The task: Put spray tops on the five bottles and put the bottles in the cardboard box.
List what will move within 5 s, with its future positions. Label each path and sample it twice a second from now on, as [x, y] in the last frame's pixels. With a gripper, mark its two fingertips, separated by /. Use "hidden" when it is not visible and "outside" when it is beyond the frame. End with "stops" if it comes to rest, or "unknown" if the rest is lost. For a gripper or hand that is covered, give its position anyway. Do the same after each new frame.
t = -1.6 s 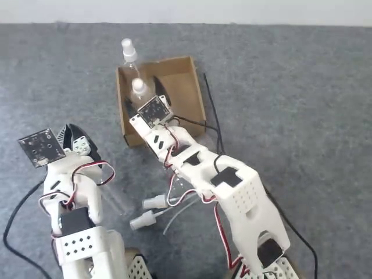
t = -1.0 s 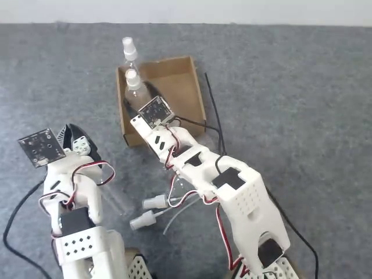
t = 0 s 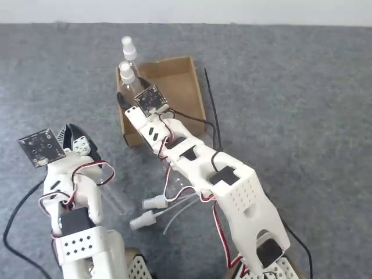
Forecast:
right gripper: [118, 92]/[139, 77] [119, 90]/[141, 75] [120, 88]/[142, 73] [120, 87]/[145, 71] [122, 91]/[148, 74] [124, 98]/[153, 79] [126, 106]/[157, 84] [132, 115]/[163, 93] [145, 128]/[175, 108] [163, 147]/[192, 127] [172, 159]/[200, 140]

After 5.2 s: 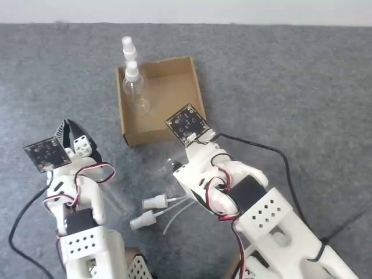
clear plastic bottle: [195, 184] [195, 184] [195, 184] [194, 184] [189, 185] [188, 185] [203, 174] [222, 165] [237, 160] [242, 164] [250, 171]
white spray top with curved tube: [170, 200] [170, 200] [170, 200] [170, 200] [171, 200] [169, 200] [185, 192] [204, 182] [214, 170] stops
white spray top with tube: [202, 198] [202, 198] [202, 198] [201, 198] [200, 201] [217, 221] [220, 226] stops
right gripper: [175, 162]/[202, 143] [183, 173]/[209, 156] [187, 191]/[208, 169] [189, 199]/[207, 174] [192, 201]/[203, 176] [193, 199]/[202, 175] [206, 188]/[218, 168] [222, 179]/[238, 161] [231, 174]/[250, 158] [232, 174]/[254, 161] [238, 175]/[261, 167]

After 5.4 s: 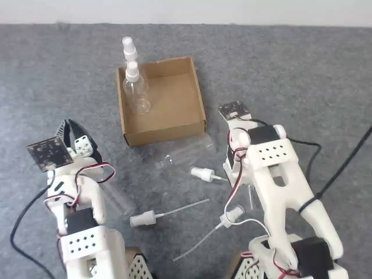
clear plastic bottle: [249, 180] [249, 181] [249, 183] [249, 183] [249, 183] [250, 178] [251, 170] [254, 158] [263, 147] [270, 145] [277, 146]
white spray top with curved tube: [217, 178] [217, 178] [217, 178] [217, 179] [217, 179] [216, 182] [214, 185] [215, 186] [221, 179] stops
left gripper: [65, 120]/[69, 119] [65, 120]/[69, 119] [65, 120]/[69, 119] [65, 120]/[69, 119] [65, 120]/[69, 119] [65, 120]/[69, 119] [65, 120]/[69, 119] [65, 120]/[69, 119] [76, 117]/[80, 117] [85, 115]/[89, 114] [99, 111]/[103, 111]
right gripper: [234, 177]/[259, 168] [234, 177]/[260, 169] [234, 177]/[261, 170] [233, 178]/[260, 171] [233, 180]/[259, 173] [233, 175]/[260, 169] [234, 167]/[261, 161] [236, 157]/[264, 150] [248, 145]/[275, 141] [256, 142]/[283, 140] [263, 142]/[290, 143]

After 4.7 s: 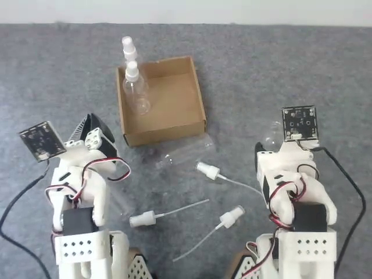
clear plastic bottle: [273, 145] [281, 147] [292, 144] [294, 141] [294, 141] [294, 141] [294, 141] [294, 141] [294, 141] [294, 141] [290, 141]
white spray top with curved tube: [223, 177] [223, 177] [223, 177] [223, 177] [223, 177] [223, 177] [223, 178] [222, 181] [208, 190] [193, 173] [177, 157]
white spray top with tube: [220, 226] [220, 226] [220, 226] [220, 226] [220, 226] [220, 226] [220, 226] [220, 226] [162, 260] [170, 259] [177, 259]
left gripper: [88, 114]/[92, 113] [106, 110]/[110, 109] [127, 126]/[131, 125] [166, 136]/[172, 134] [210, 159]/[217, 158] [210, 163]/[220, 159] [201, 170]/[212, 163] [198, 171]/[210, 163] [199, 170]/[207, 167] [181, 151]/[190, 148] [162, 132]/[171, 130]
right gripper: [259, 142]/[286, 141] [266, 142]/[293, 144] [277, 138]/[305, 142] [278, 135]/[306, 140] [278, 135]/[306, 140] [278, 135]/[306, 140] [278, 135]/[306, 140] [278, 135]/[306, 140] [278, 135]/[306, 140] [278, 135]/[306, 140] [274, 136]/[302, 140]

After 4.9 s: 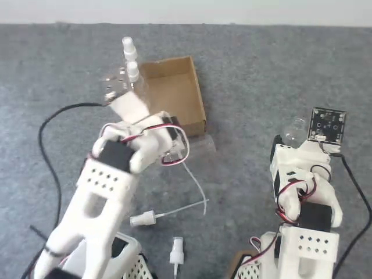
clear plastic bottle: [294, 141] [275, 143] [255, 144] [234, 146] [231, 145] [224, 152] [216, 156] [212, 158] [211, 159] [207, 162] [207, 162]
white spray top with curved tube: [181, 159] [163, 148] [147, 138] [144, 138] [142, 135] [129, 127] [138, 129] [142, 128] [142, 127] [137, 121] [134, 120]
left gripper: [167, 135]/[176, 133] [138, 122]/[148, 119] [113, 112]/[125, 107] [105, 113]/[117, 108] [102, 110]/[114, 105] [85, 108]/[95, 101] [96, 108]/[107, 101] [99, 106]/[110, 100] [100, 105]/[110, 99] [94, 101]/[104, 95] [91, 101]/[101, 95]
right gripper: [278, 135]/[306, 140] [259, 138]/[287, 138] [239, 141]/[267, 137] [216, 145]/[244, 137] [215, 146]/[242, 135] [207, 155]/[230, 138] [199, 157]/[221, 138] [195, 160]/[217, 140] [195, 162]/[216, 141] [191, 165]/[211, 144] [191, 165]/[211, 144]

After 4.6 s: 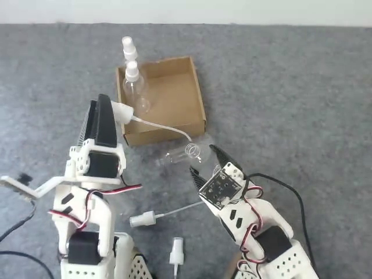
white spray top with curved tube: [136, 119] [133, 120] [131, 120] [128, 121] [142, 124] [162, 136] [172, 143] [186, 152] [193, 157] stops
left gripper: [93, 101]/[103, 94] [90, 102]/[100, 95] [88, 103]/[98, 96] [85, 104]/[95, 96] [101, 104]/[111, 97] [127, 110]/[139, 106] [142, 116]/[154, 113] [162, 124]/[174, 123] [174, 130]/[186, 131] [174, 132]/[187, 134] [174, 136]/[187, 138]

